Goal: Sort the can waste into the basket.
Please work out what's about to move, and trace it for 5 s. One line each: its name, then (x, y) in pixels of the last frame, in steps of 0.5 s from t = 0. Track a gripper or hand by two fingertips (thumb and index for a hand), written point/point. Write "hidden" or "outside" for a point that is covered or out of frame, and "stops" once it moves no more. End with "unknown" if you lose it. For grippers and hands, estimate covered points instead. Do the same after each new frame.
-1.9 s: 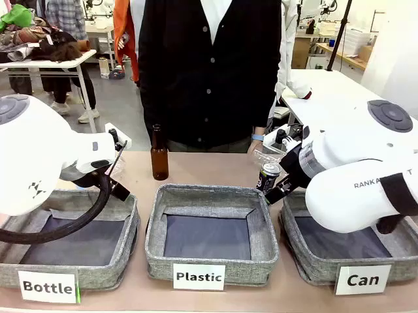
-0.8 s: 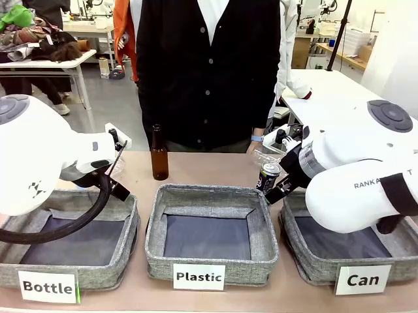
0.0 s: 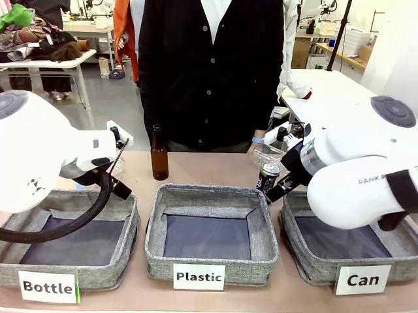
large clear plastic bottle: (283, 164) (283, 164) (283, 164) (283, 164) (283, 164) (282, 162) (274, 121) (247, 158) (228, 189) (213, 231) (211, 239)
hand on the right: (249, 156)/(254, 164) (248, 155)/(253, 163) (247, 155)/(252, 163) (244, 152)/(250, 156) (265, 132)/(272, 144) (275, 159)/(302, 160) (278, 111)/(281, 136) (250, 145)/(262, 167) (228, 176)/(250, 192) (225, 153)/(235, 181) (227, 140)/(233, 151)
robot's left gripper: (127, 197)/(104, 182) (89, 174)/(67, 166) outside outside outside (18, 134)/outside (62, 137)/(28, 146) (65, 137)/(30, 147) (79, 132)/(47, 143) (83, 139)/(54, 148) (86, 142)/(60, 154)
robot's right gripper: (290, 181)/(268, 196) (338, 165)/(314, 168) outside outside outside stops

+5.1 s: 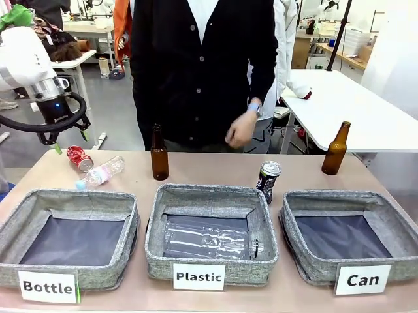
crushed red can: (80, 159) (80, 159) (80, 159) (80, 159) (81, 158) (83, 156) (67, 139) (22, 126) (19, 137) (39, 125) hidden
brown glass bottle: (336, 150) (336, 150) (336, 150) (336, 150) (336, 150) (330, 149) (266, 137) (235, 121) (221, 115) (124, 146) (95, 216)
hand on the left: outside outside outside outside outside outside (189, 158)/(183, 166) (212, 119)/(220, 135) (217, 100)/(207, 121) (140, 135)/(113, 151) (108, 203)/(80, 221)
hand on the right: (228, 139)/(233, 145) (234, 155)/(240, 162) (231, 156)/(237, 163) (250, 153)/(260, 157) (319, 140)/(343, 132) (341, 143)/(349, 140) (264, 134)/(261, 134) (232, 114)/(228, 115) (239, 110)/(227, 127) (251, 155)/(257, 161) (249, 153)/(254, 159)
robot's left gripper: (87, 141)/(62, 152) (88, 142)/(62, 153) (97, 150)/(72, 158) (94, 157)/(69, 165) (84, 164)/(82, 165) (83, 164)/(80, 165) (70, 150)/(70, 150) (35, 134)/(35, 134) (30, 150)/(30, 150) (47, 139)/(47, 139) outside

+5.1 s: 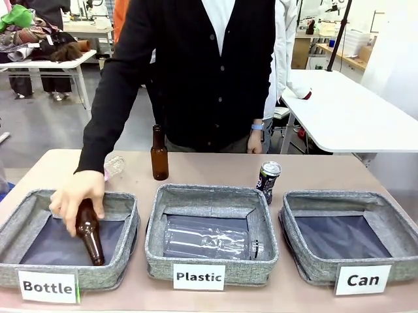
crushed red can: hidden hidden (1, 114) (78, 119) (172, 139) (243, 166) (272, 165) (350, 177) (378, 199) (382, 207) (369, 232)
brown glass bottle: (89, 230) (87, 236) (83, 237) stops
hand on the left: (101, 217)/(73, 235) (100, 215)/(68, 233) (132, 159)/(120, 168) outside outside outside outside (145, 145)/(137, 149) (113, 173)/(88, 176) (114, 177)/(92, 179) outside
hand on the right: (249, 153)/(253, 158) (249, 154)/(253, 160) (245, 156)/(250, 162) (239, 156)/(244, 164) outside outside outside (249, 157)/(254, 164) (254, 157)/(259, 165) stops
robot's left gripper: outside outside outside (82, 133)/(82, 133) (216, 161)/(216, 161) (254, 181)/(254, 181) (267, 180)/(267, 180) (367, 200)/(367, 200) (389, 223)/(383, 204) (389, 222)/(381, 195) (390, 217)/(379, 187)

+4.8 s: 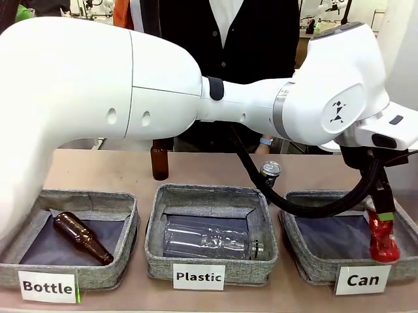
crushed red can: (383, 233) (349, 230) stops
small plastic bottle with blue cap: hidden hidden (211, 142) (213, 198) (215, 222) stops
hand on the left: outside outside (199, 139)/(195, 154) (197, 144)/(187, 176) (213, 137)/(207, 167) (194, 139)/(185, 151) outside outside outside outside outside
hand on the right: (256, 158)/(261, 166) (255, 158)/(260, 166) (254, 158)/(259, 166) (253, 158)/(259, 166) (252, 158)/(257, 166) (247, 158)/(252, 166) (239, 158)/(244, 166) (237, 158)/(242, 166) (238, 159)/(243, 167) (242, 160)/(247, 168) (247, 160)/(252, 168)
robot's left gripper: (389, 219)/(380, 194) (390, 213)/(378, 183) (376, 192)/(364, 163) (367, 189)/(354, 159) (366, 194)/(355, 164) (338, 172)/(326, 147) (202, 133)/(190, 132) (75, 152)/(74, 176) (11, 125)/(27, 156) (25, 128)/(38, 159) (22, 128)/(36, 159)
robot's right gripper: outside outside outside outside outside outside outside (383, 179)/(406, 139) (378, 170)/(401, 128) (375, 172)/(399, 129) (375, 172)/(399, 129)

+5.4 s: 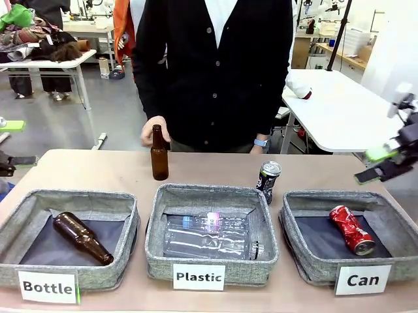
brown glass bottle: (82, 238) (82, 238) (82, 238) (82, 238) (80, 239) (76, 240) (61, 246) (56, 248) stops
brown glass bottle: (159, 154) (164, 151) (162, 143) (138, 167) (114, 203) (108, 226) (106, 230) stops
hand on the left: (169, 141)/(147, 145) (178, 149)/(155, 160) (170, 133)/(155, 152) (143, 152)/(128, 179) (123, 190)/(101, 215) (121, 213)/(98, 231) (116, 214)/(103, 229) (147, 166)/(142, 175) outside outside outside
hand on the right: (250, 160)/(255, 168) (253, 160)/(258, 168) (253, 160)/(259, 168) (253, 160)/(258, 168) (251, 160)/(257, 167) (250, 159)/(255, 167) (248, 159)/(254, 166) (245, 159)/(250, 167) (241, 159)/(246, 167) (237, 159)/(242, 167) (235, 160)/(241, 168)
robot's left gripper: (23, 128)/(36, 159) (22, 128)/(36, 159) (22, 128)/(36, 159) (22, 128)/(36, 159) outside outside outside outside outside/(0, 196) (61, 167)/(69, 189) (45, 173)/(56, 196)
robot's right gripper: (356, 179)/(364, 158) (351, 160)/(346, 169) (344, 166)/(344, 175) (311, 156)/(321, 174) (299, 166)/(308, 182) (289, 170)/(298, 186) (283, 167)/(290, 183) (276, 171)/(283, 187) (270, 175)/(278, 191) (267, 177)/(275, 193) (263, 179)/(273, 194)

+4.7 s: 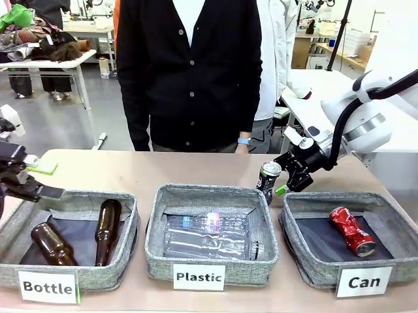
crushed red can: (353, 232) (353, 232) (353, 232) (353, 232) (353, 232) (353, 232) (353, 232) (353, 232) (360, 233) (361, 233) (365, 234)
black soda can: (268, 182) (268, 182) (267, 182) (265, 181) (271, 171) (303, 159) (337, 165) (359, 185) (335, 230) (332, 231) (332, 235)
hand on the right: (235, 159)/(240, 167) (235, 160)/(241, 168) (236, 161)/(241, 169) (239, 160)/(244, 168) (246, 160)/(252, 168) (256, 160)/(261, 168) (258, 160)/(263, 168) (255, 160)/(260, 168) (251, 160)/(256, 168) stops
robot's left gripper: (56, 170)/(65, 192) (45, 173)/(56, 196) stops
robot's right gripper: (266, 178)/(275, 193) (260, 180)/(271, 195) (258, 184)/(265, 194) (258, 185)/(263, 192) (261, 181)/(266, 187) (289, 150)/(294, 157) (350, 181)/(357, 189) (354, 181)/(367, 197) (351, 175)/(364, 195) (333, 170)/(346, 189) (307, 167)/(311, 159)

